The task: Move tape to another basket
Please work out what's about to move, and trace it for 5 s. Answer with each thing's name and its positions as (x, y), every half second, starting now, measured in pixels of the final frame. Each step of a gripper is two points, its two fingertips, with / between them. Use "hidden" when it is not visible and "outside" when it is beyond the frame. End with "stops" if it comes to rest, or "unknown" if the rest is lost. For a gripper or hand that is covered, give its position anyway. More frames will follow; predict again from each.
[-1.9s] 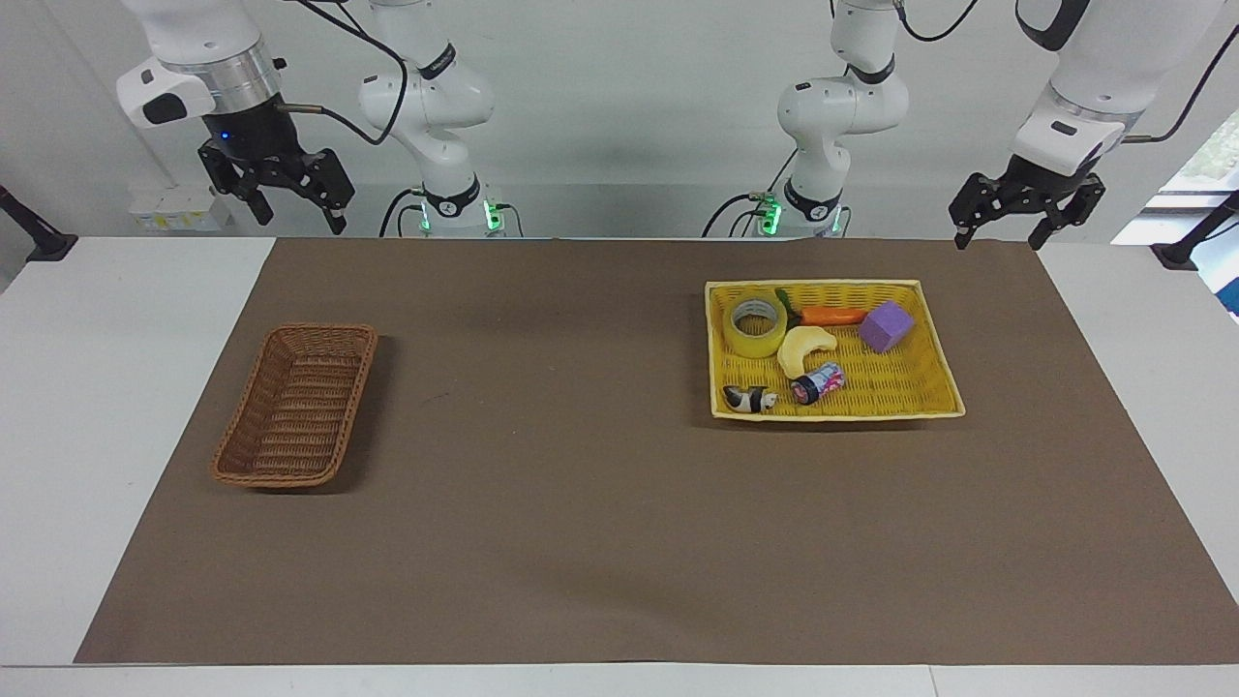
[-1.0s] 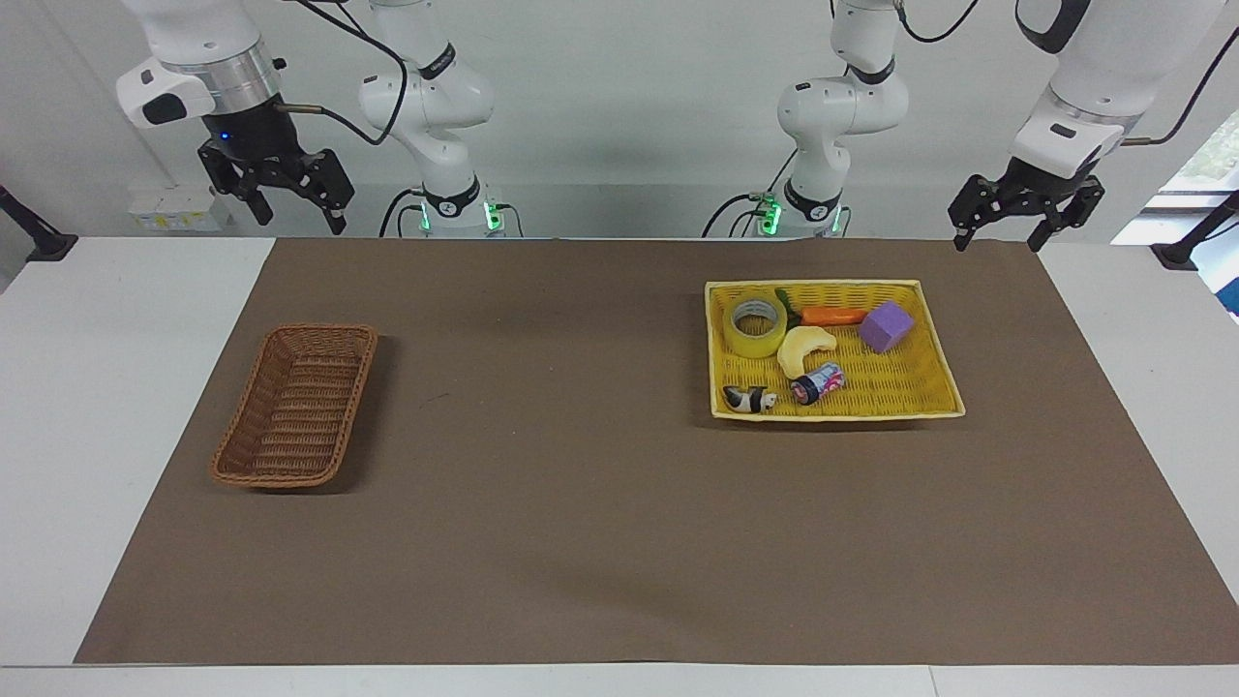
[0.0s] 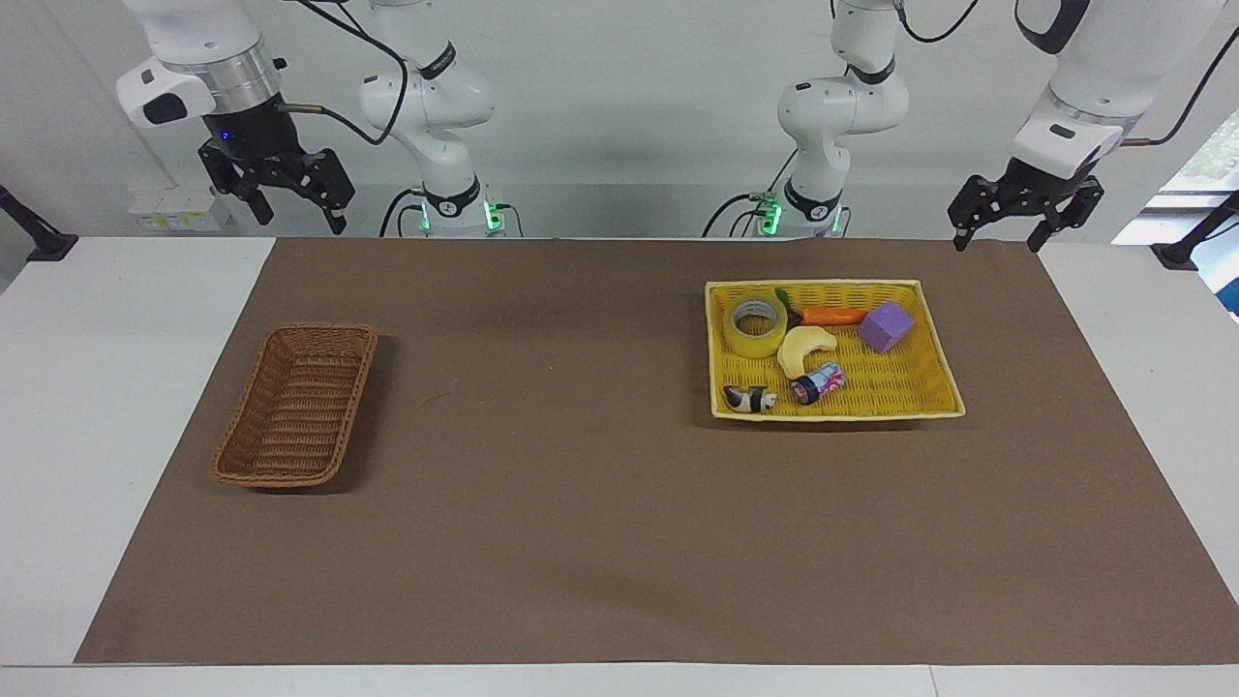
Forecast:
yellow tape roll: (753, 325) (753, 325) (753, 325) (753, 325) (753, 325) (753, 326) (755, 328) (763, 328) (770, 321) (715, 299) (639, 276)
robot's left gripper: (963, 246)/(1031, 246) (961, 247)/(1030, 247) (942, 252)/(1007, 251) (861, 287)/(921, 284) (822, 310)/(877, 308) (780, 318)/(832, 319) (767, 327)/(801, 327) (780, 329)/(791, 329) (799, 319)/(811, 319) (748, 301)/(759, 302) (658, 276)/(669, 278)
robot's right gripper: (269, 220)/(338, 228) (269, 220)/(338, 228) (269, 220)/(338, 228) (270, 223)/(341, 227) (267, 225)/(339, 227) (276, 237)/(347, 239) (277, 238)/(348, 239) (277, 238)/(348, 239) (300, 241)/(368, 238) (387, 237)/(449, 218) (479, 241)/(537, 210)

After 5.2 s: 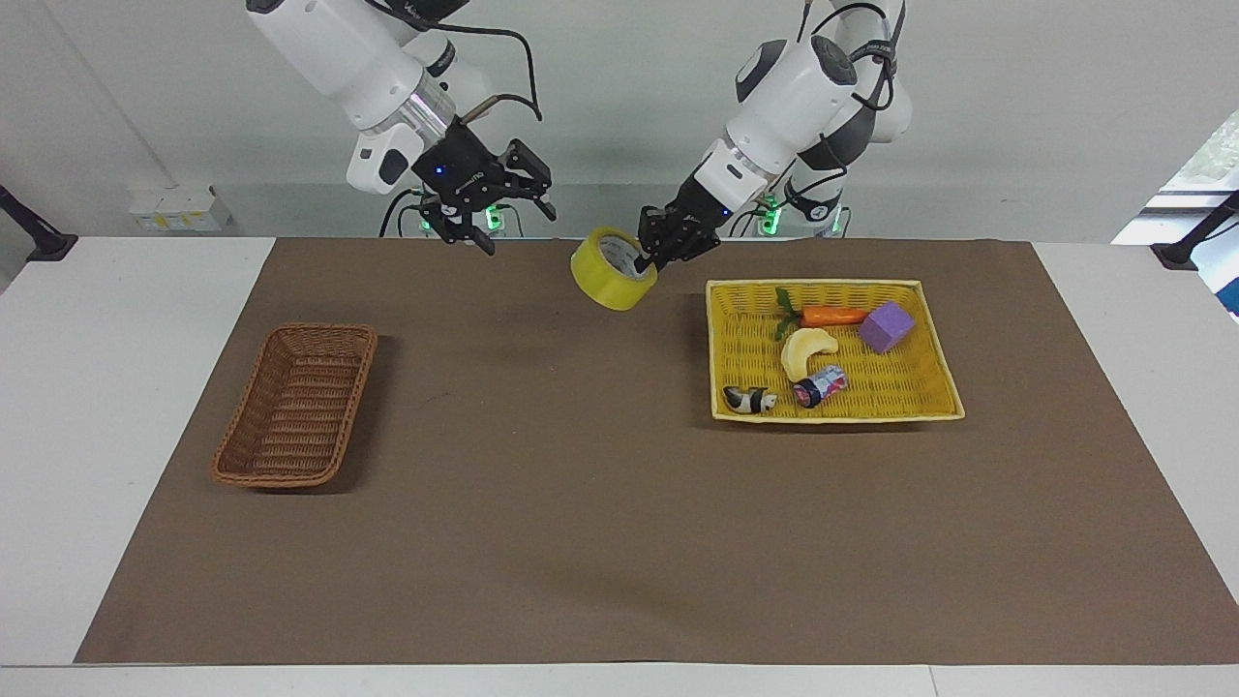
yellow tape roll: (614, 269) (575, 251) (551, 233) (540, 233) (522, 241) (470, 250) (365, 286) (316, 358) (299, 387) (299, 393) (299, 400)
robot's left gripper: (639, 269)/(649, 272) (597, 251)/(607, 255) (576, 228)/(586, 233) (568, 225)/(580, 231) (586, 191)/(624, 218) (710, 255)/(750, 259) (809, 277)/(865, 281) (887, 284)/(951, 284) (937, 284)/(998, 278) (953, 278)/(1015, 273) (958, 277)/(1021, 272)
robot's right gripper: (495, 247)/(551, 215) (509, 253)/(562, 220) (515, 252)/(561, 221) (538, 237)/(542, 234) (527, 245)/(527, 245) (473, 257)/(473, 257) (347, 296)/(347, 296) (302, 379)/(302, 379) (302, 398)/(302, 398) (304, 403)/(304, 403) (294, 407)/(312, 398)

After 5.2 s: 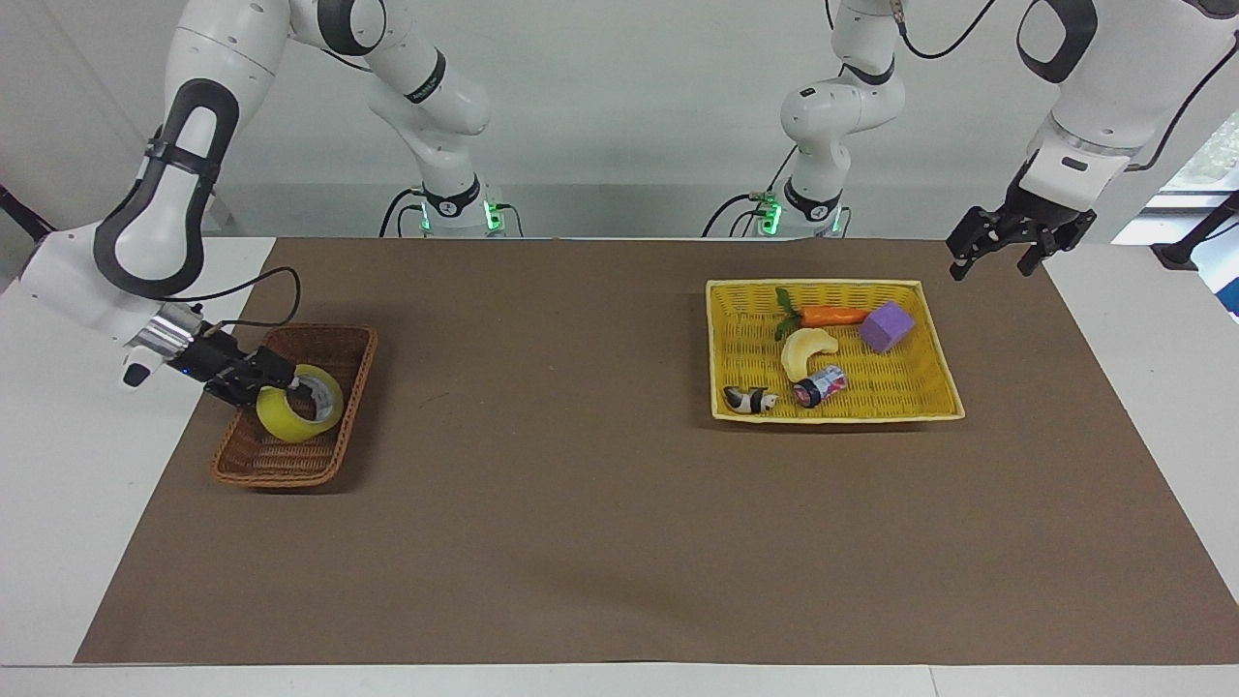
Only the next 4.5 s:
robot's right gripper: (282, 410)/(309, 397) (236, 426)/(275, 408) (206, 429)/(272, 416) (276, 350)/(343, 353) (282, 262)/(348, 269) (284, 249)/(351, 254) (268, 245)/(338, 251) stops

